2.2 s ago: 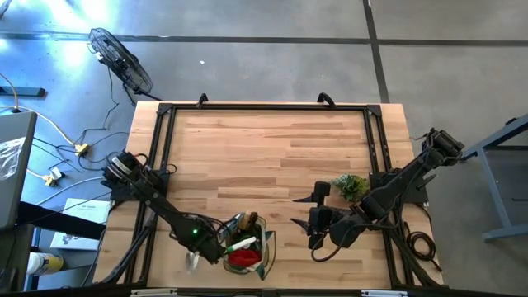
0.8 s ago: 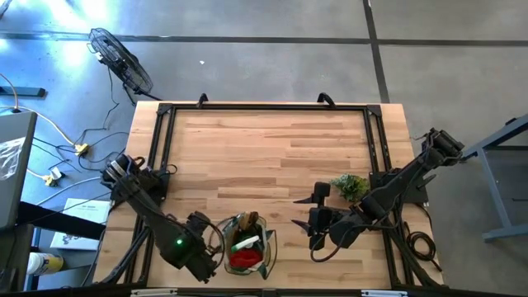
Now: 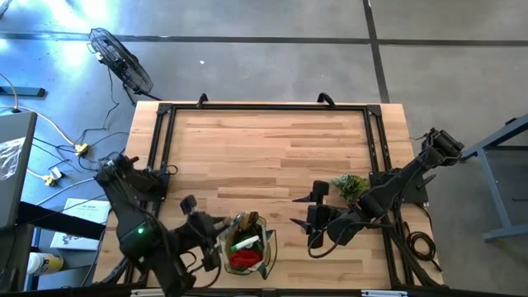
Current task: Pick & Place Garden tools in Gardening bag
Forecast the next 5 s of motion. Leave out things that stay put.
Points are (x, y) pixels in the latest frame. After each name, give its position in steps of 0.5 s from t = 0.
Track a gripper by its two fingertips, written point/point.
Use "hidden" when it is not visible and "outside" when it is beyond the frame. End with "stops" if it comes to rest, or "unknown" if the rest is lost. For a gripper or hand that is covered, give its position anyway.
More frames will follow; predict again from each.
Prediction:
wooden-handled garden tool: (227, 247) (227, 247) (227, 248) (229, 251) (230, 252) (230, 253) (232, 256) stops
robot's left gripper: (228, 218)/(229, 222) (235, 236)/(236, 240) (228, 245)/(230, 249) (230, 249)/(231, 253) (233, 252)/(234, 255) (234, 256)/(234, 259) (236, 252)/(238, 264) (236, 253)/(237, 267) (252, 250)/(252, 260) (255, 226)/(255, 226) (249, 200)/(249, 200)
robot's right gripper: (291, 218)/(293, 201) (291, 218)/(293, 202) (291, 221)/(292, 204) (290, 221)/(291, 204) (290, 221)/(291, 204) (290, 221)/(292, 204) (290, 221)/(291, 204) (290, 219)/(291, 203) (294, 225)/(293, 208) (305, 194)/(305, 183) (322, 167)/(322, 167)

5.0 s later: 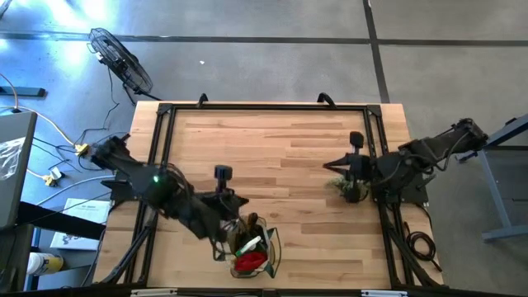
robot's left gripper: (249, 200)/(249, 200) (231, 192)/(231, 192) (214, 185)/(214, 185) (200, 178)/(200, 178) (198, 185)/(198, 185) (202, 202)/(202, 202) (199, 214)/(199, 214) (200, 215)/(200, 215) (201, 214)/(201, 214) (209, 193)/(209, 193) (212, 181)/(212, 181)
robot's right gripper: (322, 167)/(322, 167) (339, 162)/(339, 162) (350, 170)/(350, 170) (349, 183)/(349, 183) (351, 185)/(351, 185) (340, 181)/(340, 181) (337, 180)/(337, 180) (335, 184)/(335, 184) (331, 191)/(331, 191) (329, 178)/(329, 178) (331, 171)/(331, 171)

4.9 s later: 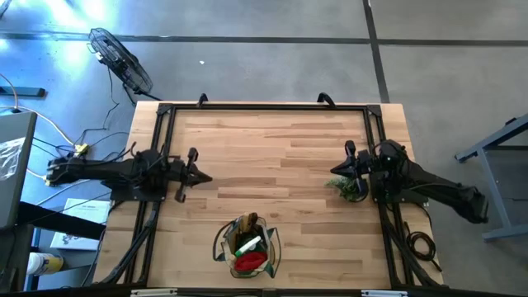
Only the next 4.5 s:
robot's left gripper: (213, 180)/(213, 180) (214, 176)/(214, 176) (214, 171)/(214, 171) (213, 170)/(213, 170) (210, 165)/(210, 165) stops

